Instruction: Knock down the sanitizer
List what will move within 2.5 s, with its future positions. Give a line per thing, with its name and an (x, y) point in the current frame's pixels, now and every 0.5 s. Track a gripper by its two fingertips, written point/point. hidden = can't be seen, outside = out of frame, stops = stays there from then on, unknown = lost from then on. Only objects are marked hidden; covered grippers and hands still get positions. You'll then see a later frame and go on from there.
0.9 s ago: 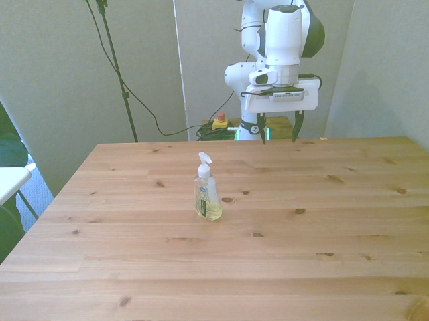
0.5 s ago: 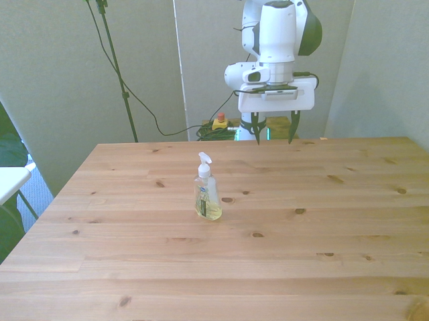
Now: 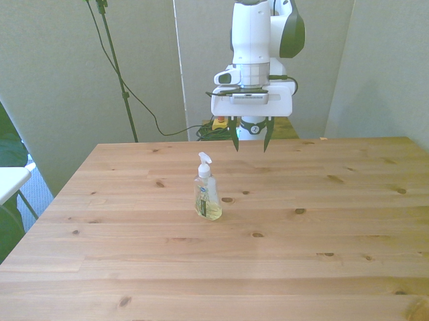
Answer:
clear sanitizer pump bottle: (207, 192) (207, 192) (207, 192) (205, 197) (198, 220) (191, 243)
gripper: (237, 146)/(266, 147) (231, 162)/(247, 163) (222, 171)/(228, 172) (206, 181)/(207, 181) (191, 199)/(191, 199) (188, 205)/(188, 205)

